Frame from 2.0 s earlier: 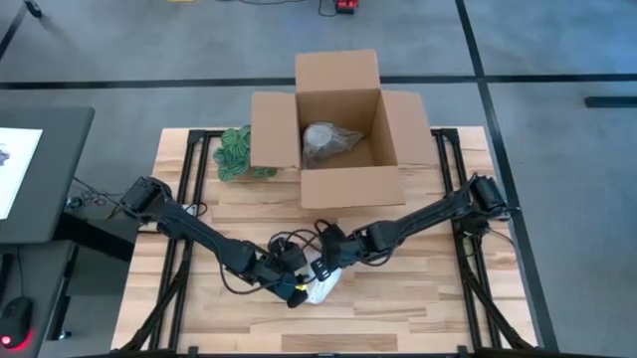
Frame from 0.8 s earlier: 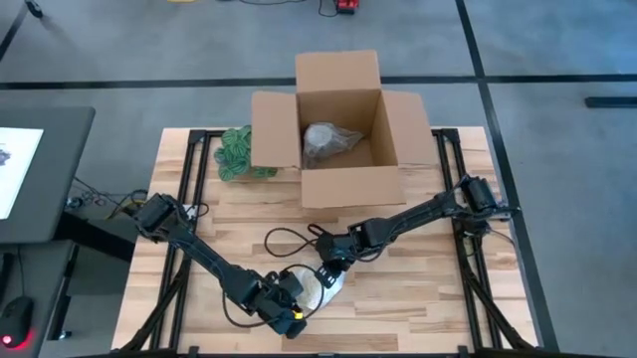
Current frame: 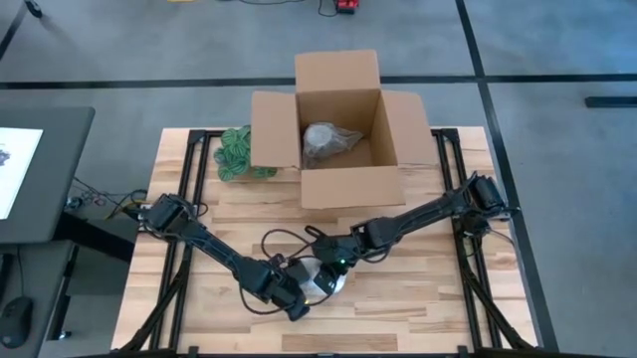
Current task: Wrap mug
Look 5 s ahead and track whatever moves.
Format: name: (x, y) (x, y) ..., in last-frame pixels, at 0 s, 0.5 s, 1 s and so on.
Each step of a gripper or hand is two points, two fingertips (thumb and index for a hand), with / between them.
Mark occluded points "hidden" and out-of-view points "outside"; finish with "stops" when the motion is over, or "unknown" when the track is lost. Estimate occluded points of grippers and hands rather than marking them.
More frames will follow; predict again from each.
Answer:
bubble-wrapped white mug: (317, 278) (310, 281) (303, 283) (298, 286) (296, 288) stops
left gripper: (310, 272)/(313, 276) (296, 272)/(299, 277) (283, 272)/(286, 277) (275, 270)/(278, 277) (270, 266)/(273, 276) (268, 260)/(270, 274) (267, 254)/(270, 266) (266, 253)/(268, 264) (247, 255)/(248, 263) (233, 263)/(234, 267) (225, 270)/(225, 273)
right gripper: (312, 272)/(329, 283) (305, 275)/(318, 283) (299, 278)/(306, 283) (292, 279)/(297, 282) (284, 279)/(288, 282) (272, 275)/(276, 278) (256, 263)/(257, 266) (248, 255)/(249, 258) (268, 269)/(270, 272) (278, 283)/(281, 286) (283, 292)/(286, 295)

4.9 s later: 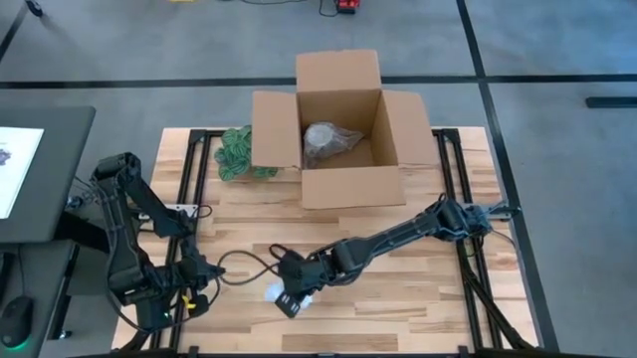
bubble-wrapped white mug: (294, 289) (294, 289) (295, 287) (295, 285) (295, 284) (297, 282) (298, 281) stops
left gripper: (225, 270)/(225, 272) (226, 272)/(226, 275) (232, 286)/(232, 289) (236, 290)/(236, 293) stops
right gripper: (283, 293)/(286, 296) (285, 287)/(288, 290) (284, 282)/(287, 285) (285, 283)/(288, 286) (286, 285)/(289, 288) (287, 284)/(290, 287) (289, 283)/(292, 286) (291, 281)/(294, 284) stops

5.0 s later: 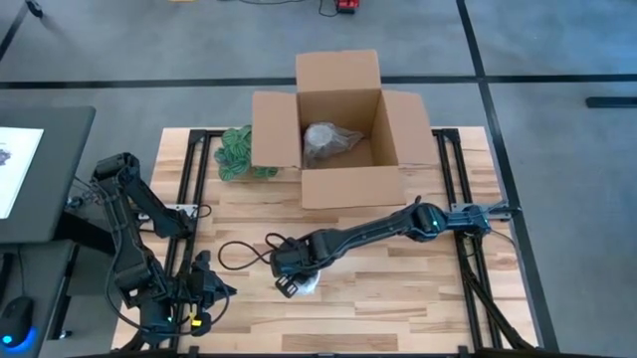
bubble-wrapped white mug: (302, 277) (302, 277) (302, 276) (302, 275) (302, 273) (302, 271) (306, 274) (310, 283) (311, 300) (303, 263) (306, 157)
left gripper: (237, 289)/(237, 292) (237, 289)/(237, 292) (237, 289)/(237, 292) (237, 289)/(237, 292) (238, 288)/(238, 291) (238, 288)/(238, 291) (238, 288)/(238, 291) (238, 288)/(238, 291) (238, 283)/(238, 286) (239, 272)/(239, 275) (242, 262)/(242, 265)
right gripper: (288, 277)/(291, 280) (291, 274)/(294, 277) (292, 277)/(295, 281) (291, 275)/(301, 281) (290, 272)/(309, 278) (289, 271)/(318, 272) (292, 275)/(322, 274) (297, 284)/(321, 284) (300, 298)/(318, 298) (302, 257)/(313, 265) (313, 150)/(317, 166)

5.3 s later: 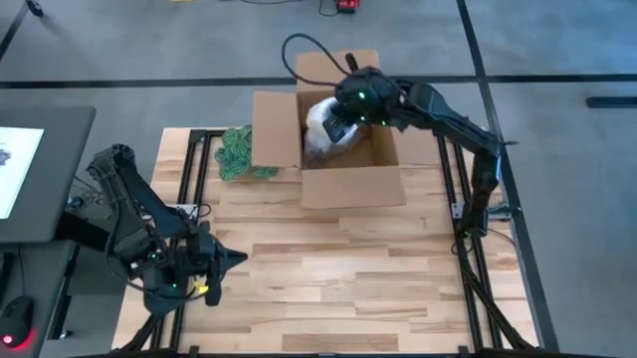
bubble-wrapped white mug: (326, 121) (346, 140) (349, 159) (354, 159) (359, 159) stops
left gripper: (248, 255)/(248, 258) (258, 222)/(258, 225) (260, 210)/(260, 213) (262, 212)/(262, 215) (263, 213)/(263, 216) (255, 208)/(255, 211) (243, 202)/(244, 205) (241, 191)/(242, 194) (248, 167)/(249, 170) (270, 135)/(270, 138) (254, 148)/(255, 151)
right gripper: (325, 114)/(336, 128) (339, 135)/(353, 143) (339, 156)/(355, 157) (345, 153)/(363, 157) (350, 151)/(372, 156) (373, 162)/(391, 172) (401, 176)/(412, 191) (421, 180)/(425, 188) (419, 170)/(421, 173) (408, 152)/(409, 155) (382, 160)/(382, 163)

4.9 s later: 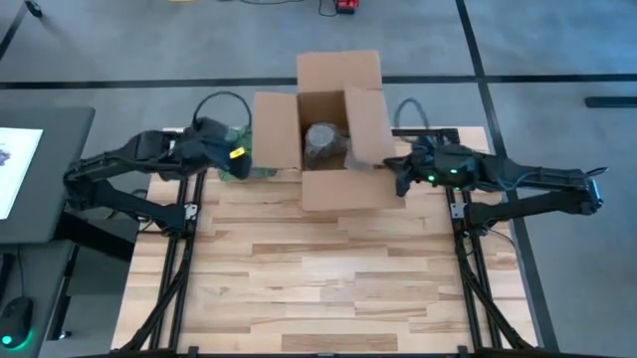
left gripper: (250, 147)/(251, 150) (273, 149)/(274, 152) (310, 146)/(310, 149) (321, 152)/(321, 155) (324, 153)/(324, 156) (287, 170)/(287, 173) (287, 196)/(288, 199) (293, 191)/(294, 194) (308, 170)/(308, 173) (309, 167)/(310, 170) (312, 168)/(313, 171)
right gripper: (383, 160)/(383, 163) (377, 162)/(377, 165) (373, 165)/(373, 168) (369, 150)/(369, 153) (345, 132)/(345, 135) (339, 130)/(339, 133) (348, 125)/(348, 128) (317, 127)/(318, 130) (332, 127)/(333, 130) (347, 115)/(348, 118) (353, 108)/(355, 111)

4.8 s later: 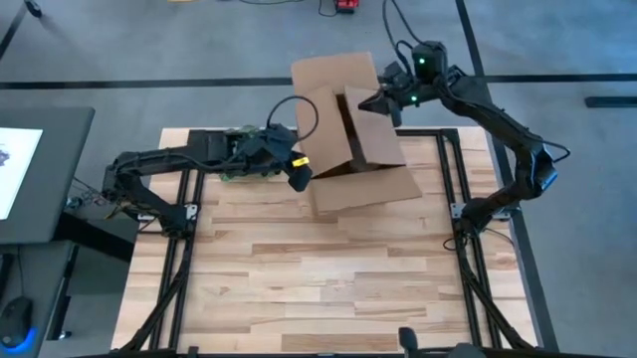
cardboard box: (349, 140) (349, 141) (349, 142) (349, 142) (349, 143) (349, 143) (349, 144) (349, 147) (349, 151) (349, 155) (343, 158)
left gripper: (308, 169)/(309, 172) (319, 166)/(320, 169) (331, 163)/(331, 166) (326, 154)/(326, 157) (315, 151)/(315, 154) (312, 153)/(313, 156) (310, 152)/(311, 155) (315, 152)/(315, 155) (323, 154)/(323, 157) (331, 156)/(331, 159) (322, 143)/(322, 146)
right gripper: (357, 105)/(358, 108) (348, 111)/(349, 114) (338, 116)/(339, 119) (334, 118)/(335, 121) (343, 93)/(344, 96) (370, 67)/(371, 70) (369, 58)/(370, 61) (359, 70)/(360, 73) (359, 92)/(360, 95) (358, 113)/(360, 116) (369, 130)/(372, 133)
human hand: outside outside outside outside outside (440, 300)/(454, 289) (433, 316)/(442, 297) outside outside outside outside

